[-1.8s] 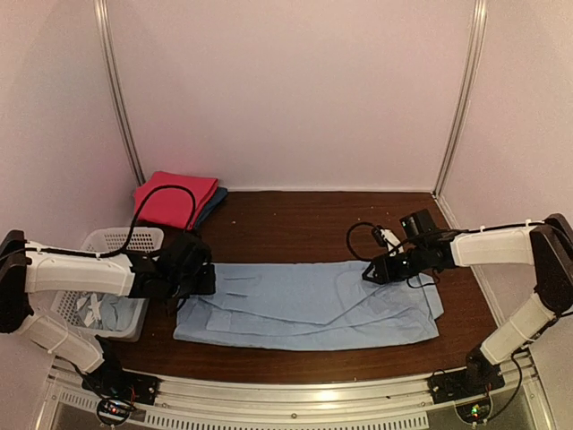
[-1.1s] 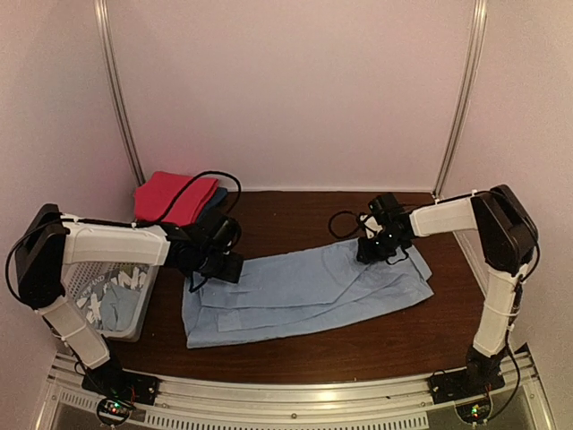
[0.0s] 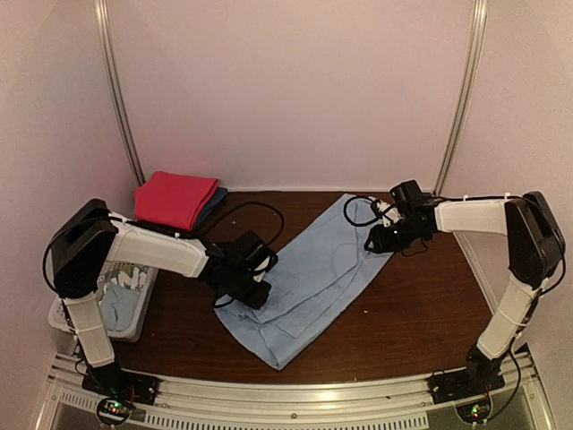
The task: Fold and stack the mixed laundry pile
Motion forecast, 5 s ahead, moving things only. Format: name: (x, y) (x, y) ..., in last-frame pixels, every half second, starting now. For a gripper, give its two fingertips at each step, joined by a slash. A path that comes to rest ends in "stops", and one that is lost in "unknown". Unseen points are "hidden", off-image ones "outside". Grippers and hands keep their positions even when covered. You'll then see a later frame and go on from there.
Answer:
light blue button-up shirt: (309, 279) (348, 289) (330, 291) (322, 292) (315, 286) (308, 278) (306, 276) (306, 276) (306, 276) (307, 275) (310, 264)
robot's left gripper: (261, 300)/(266, 303) (299, 304)/(307, 309) (241, 266)/(252, 267) (289, 269)/(298, 272) (279, 269)/(286, 270) (272, 256)/(282, 258) (240, 285)/(253, 289) (238, 336)/(248, 338) (255, 344)/(261, 345) (262, 347)/(262, 347) (271, 323)/(271, 323)
robot's right gripper: (366, 246)/(377, 246) (377, 252)/(387, 252) (329, 247)/(337, 245) (333, 244)/(345, 243) (345, 273)/(354, 273) (336, 260)/(345, 259) (350, 293)/(359, 293) (358, 332)/(368, 335) (347, 344)/(353, 346) (349, 353)/(349, 353) (348, 318)/(348, 318)

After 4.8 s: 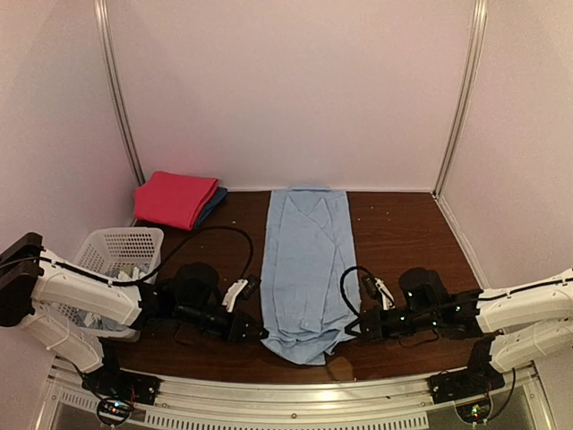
light blue button-up shirt: (309, 274) (311, 248) (313, 238) (312, 229) (312, 229) (312, 230) (312, 232) (314, 246) (315, 259) stops
robot's left gripper: (267, 335)/(267, 335) (274, 280)/(274, 280) (279, 222)/(280, 222) (275, 233)/(276, 233) (256, 214)/(271, 215) (282, 238)/(298, 242) (290, 257)/(305, 254) (278, 269)/(292, 266) (269, 263)/(285, 262) (304, 265)/(320, 265) (294, 269)/(309, 268)
robot's right gripper: (346, 332)/(346, 332) (354, 281)/(354, 281) (347, 227)/(347, 227) (339, 231)/(339, 231) (349, 203)/(362, 207) (326, 230)/(339, 237) (314, 245)/(325, 256) (321, 258)/(330, 267) (326, 248)/(336, 256) (326, 251)/(336, 262) (325, 256)/(333, 265)

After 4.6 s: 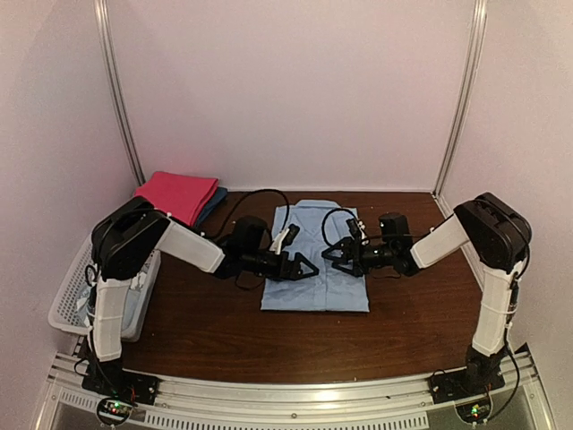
light blue button-up shirt: (315, 258) (315, 258) (314, 256) (312, 265) (313, 270) (313, 269) (310, 270) (308, 270) (308, 269) (309, 267) (308, 282)
robot's left gripper: (302, 273)/(317, 272) (293, 266)/(309, 265) (298, 252)/(313, 251) (288, 265)/(304, 266) (262, 235)/(288, 261) (287, 305)/(288, 336) (302, 309)/(300, 319) (311, 320)/(310, 321) (302, 316)/(302, 317) (298, 283)/(298, 284) (300, 289)/(300, 289)
robot's right gripper: (323, 254)/(333, 264) (327, 247)/(335, 256) (324, 246)/(326, 249) (327, 259)/(330, 261) (332, 232)/(336, 233) (311, 270)/(314, 270) (310, 271)/(311, 271) (309, 297)/(310, 297) (315, 278)/(320, 277) (312, 237)/(319, 238) (307, 244)/(313, 244)

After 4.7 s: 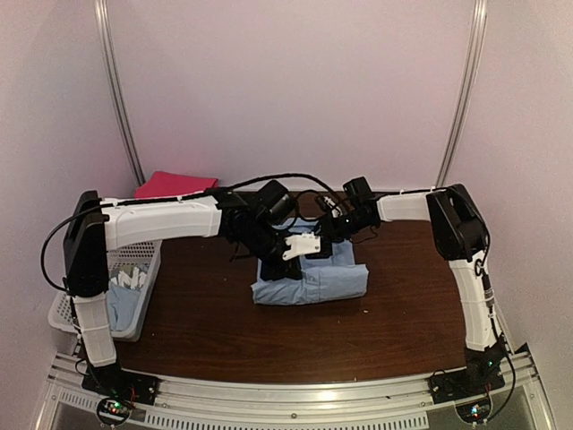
light blue button-up shirt: (309, 267) (307, 289) (305, 312) (303, 335) (302, 333) (301, 332) (303, 332) (303, 330) (303, 325) (301, 322) (299, 320)
robot's left gripper: (300, 278)/(300, 279) (297, 319)/(297, 320) (297, 346)/(297, 347) (290, 318)/(290, 319) (287, 321)/(287, 322) (292, 328)/(291, 329) (296, 322)/(295, 323) (295, 300)/(295, 301) (294, 290)/(294, 291) (296, 289)/(296, 290) (294, 272)/(293, 289)
robot's right gripper: (310, 238)/(316, 239) (308, 259)/(314, 258) (299, 317)/(303, 314) (302, 318)/(307, 315) (302, 291)/(309, 289) (303, 267)/(306, 265) (304, 285)/(306, 284) (304, 286)/(305, 285) (303, 286)/(305, 286) (303, 287)/(304, 286) (311, 272)/(318, 270)

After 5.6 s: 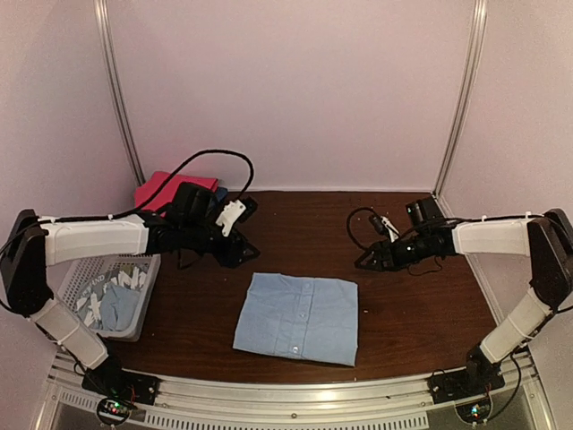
light blue button-up shirt: (298, 319) (298, 319) (298, 319) (301, 317) (308, 315) (312, 308) (312, 302) (312, 295) stops
robot's left gripper: (247, 243)/(259, 255) (253, 267)/(263, 274) (257, 267)/(267, 273) (264, 273)/(267, 275) (271, 277)/(272, 277) (272, 271)/(272, 272) (272, 273)/(272, 273) (245, 235)/(269, 244) (230, 193)/(253, 200) (294, 300)/(306, 304) (301, 310)/(314, 309)
robot's right gripper: (356, 264)/(367, 264) (353, 282)/(364, 283) (346, 291)/(351, 290) (349, 285)/(349, 285) (356, 288)/(356, 288) (355, 278)/(355, 278) (351, 277)/(351, 277) (351, 246)/(375, 245) (369, 198)/(391, 203) (330, 279)/(341, 290) (315, 291)/(327, 305)

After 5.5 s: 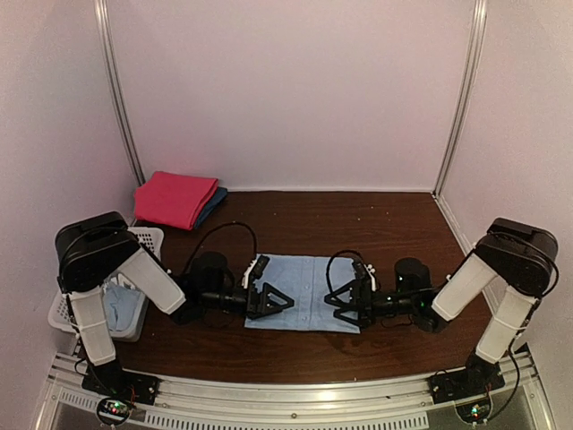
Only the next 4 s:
robot's left gripper: (281, 308)/(293, 303) (294, 270)/(309, 268) (276, 285)/(294, 281) (289, 251)/(306, 247) (270, 257)/(288, 249) (250, 229)/(274, 232) (317, 282)/(323, 308) (351, 318)/(349, 332) (349, 315)/(349, 316)
robot's right gripper: (326, 298)/(334, 313) (312, 260)/(323, 273) (326, 268)/(338, 281) (317, 240)/(327, 252) (321, 246)/(332, 258) (335, 222)/(348, 233) (365, 271)/(381, 283) (372, 282)/(385, 297) (370, 286)/(380, 302)

